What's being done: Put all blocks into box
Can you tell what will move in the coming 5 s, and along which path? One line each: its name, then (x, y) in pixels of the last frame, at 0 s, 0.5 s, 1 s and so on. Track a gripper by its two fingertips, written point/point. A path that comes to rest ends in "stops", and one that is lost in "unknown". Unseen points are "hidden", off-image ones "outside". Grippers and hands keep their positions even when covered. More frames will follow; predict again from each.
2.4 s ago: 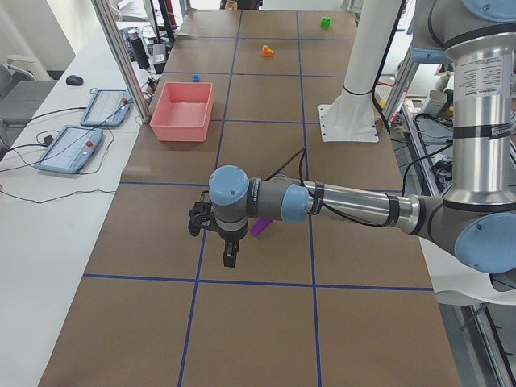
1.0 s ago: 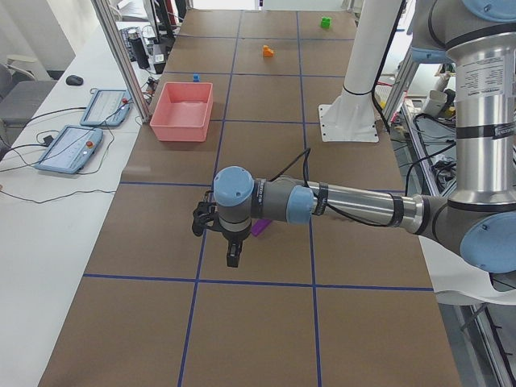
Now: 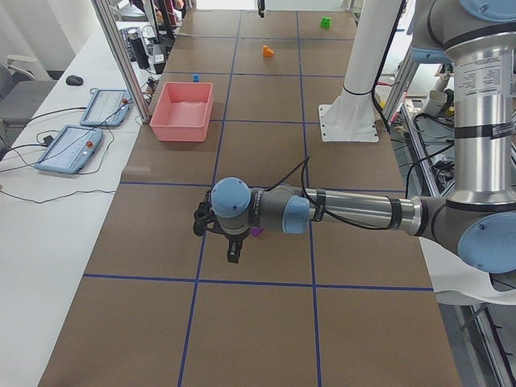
orange block: (268, 52) (268, 52) (268, 52) (268, 52) (266, 53) (255, 54) (244, 54) (229, 61) (212, 76) (194, 91) (188, 109)
robot's left gripper: (236, 255)/(242, 227) (237, 255)/(243, 227) (237, 255)/(243, 227) (238, 255)/(243, 227) (241, 252)/(245, 224) (240, 251)/(245, 223) (241, 242)/(242, 215) (247, 228)/(241, 206) (257, 223)/(247, 205) (263, 225)/(252, 207) (267, 227)/(254, 210)
robot's right gripper: (264, 19)/(262, 17) (261, 33)/(259, 29) (261, 49)/(259, 43) (265, 57)/(263, 51) (267, 58)/(266, 54) (268, 55)/(268, 53) (252, 56)/(252, 54) (225, 62)/(226, 59) (196, 78)/(198, 75) (186, 95)/(190, 92) (185, 99)/(192, 92)

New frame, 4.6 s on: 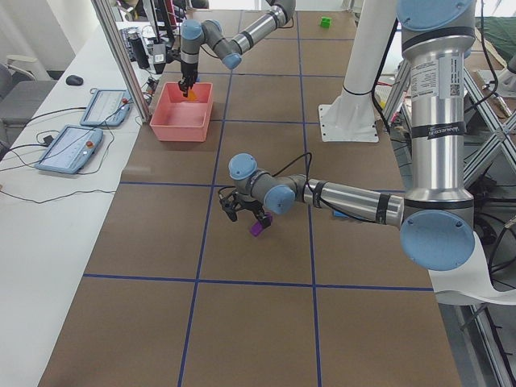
orange block: (189, 95) (188, 114) stops
purple block: (261, 225) (261, 226) (257, 215) (252, 199) (248, 182) (224, 147) hidden hidden hidden hidden hidden
robot's left gripper: (264, 226)/(252, 208) (267, 228)/(255, 211) (269, 235)/(257, 219) (267, 232)/(261, 224) (257, 197)/(253, 191) (228, 150)/(225, 144) (193, 114)/(190, 108) (182, 105)/(179, 99) (184, 102)/(177, 88) (194, 92)/(187, 78) (218, 110)/(213, 92)
robot's right gripper: (187, 97)/(190, 94) (184, 98)/(192, 90) (180, 90)/(189, 82) (183, 79)/(192, 72) (192, 66)/(199, 59) (204, 50)/(209, 44) (227, 33)/(230, 28) (258, 27)/(260, 21) (287, 24)/(288, 18) (311, 22)/(311, 14) (323, 25)/(324, 19)

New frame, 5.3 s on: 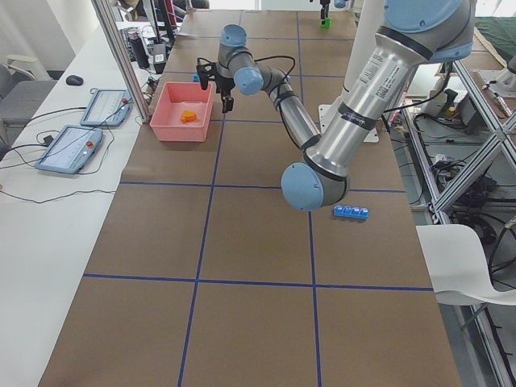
green block: (326, 23) (320, 22) (304, 19) (268, 15) (239, 19) (220, 33) (201, 47) (190, 71) (185, 90) (185, 96) (185, 102)
long blue block: (351, 212) (351, 212) (351, 212) (351, 212) (351, 212) (351, 212) (351, 212) (351, 211) (335, 196) (294, 159) (252, 121)
robot's left gripper: (224, 112)/(219, 94) (238, 139)/(234, 122) (279, 175)/(279, 158) (308, 198)/(310, 181) (326, 214)/(327, 196) (336, 216)/(337, 198) (342, 217)/(342, 203) (342, 214)/(342, 208) (344, 205)/(344, 199) (326, 175)/(325, 168) (254, 126)/(253, 119)
robot's right gripper: (325, 26)/(327, 20) (323, 26)/(324, 25) (308, 23)/(309, 21) (267, 16)/(269, 14) (232, 22)/(234, 20) (209, 34)/(212, 33) (197, 50)/(200, 48) (184, 78)/(188, 75) (180, 90)/(187, 87) (173, 68)/(184, 64) (183, 55)/(192, 50)

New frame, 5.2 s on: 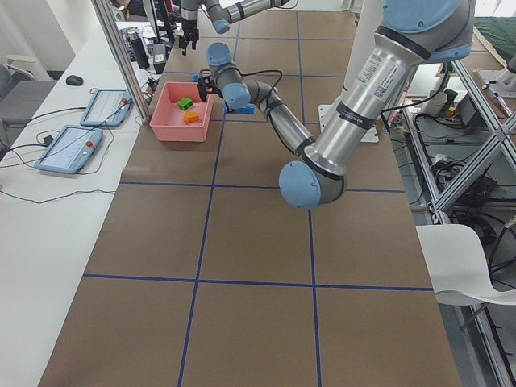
long blue block: (239, 109) (189, 92) (180, 96) (175, 102) hidden hidden hidden hidden hidden hidden hidden
small blue block: (196, 78) (196, 78) hidden hidden hidden hidden (177, 79) (188, 92) (200, 104) stops
robot's left gripper: (232, 113)/(231, 106) (177, 94)/(176, 88) (166, 98)/(165, 92) (170, 100)/(168, 91) (167, 93)/(164, 77) (163, 109)/(162, 91) (158, 141)/(161, 120) (160, 197)/(171, 175) (163, 244)/(180, 221) (175, 252)/(190, 228) (201, 261)/(213, 235)
robot's right gripper: (186, 56)/(195, 50) (190, 67)/(199, 61) (194, 79)/(201, 72) (196, 82)/(202, 75) (195, 82)/(198, 79) (178, 69)/(181, 67) (177, 81)/(181, 78) (183, 74)/(192, 68) (207, 44)/(213, 37) (241, 19)/(242, 11) (256, 12)/(256, 4)

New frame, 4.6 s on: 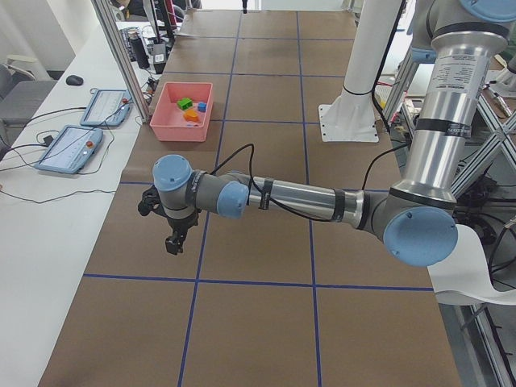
robot's left gripper: (179, 251)/(194, 226) (203, 263)/(215, 237) (209, 268)/(219, 242) (216, 264)/(224, 237) (223, 263)/(230, 235) (226, 266)/(233, 239) (228, 271)/(235, 243) (222, 269)/(230, 242) stops
robot's right gripper: (246, 15)/(246, 7) (257, 12)/(257, 4) (260, 12)/(261, 4) (262, 13)/(263, 6) (261, 12)/(262, 6) (262, 12)/(264, 5) (262, 11)/(264, 5) (264, 6)/(267, 0) stops

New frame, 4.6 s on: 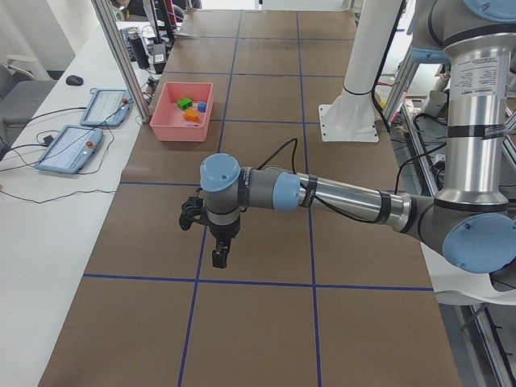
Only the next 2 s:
robot's left gripper: (223, 265)/(231, 238) (223, 266)/(231, 239) (227, 278)/(234, 250) stops

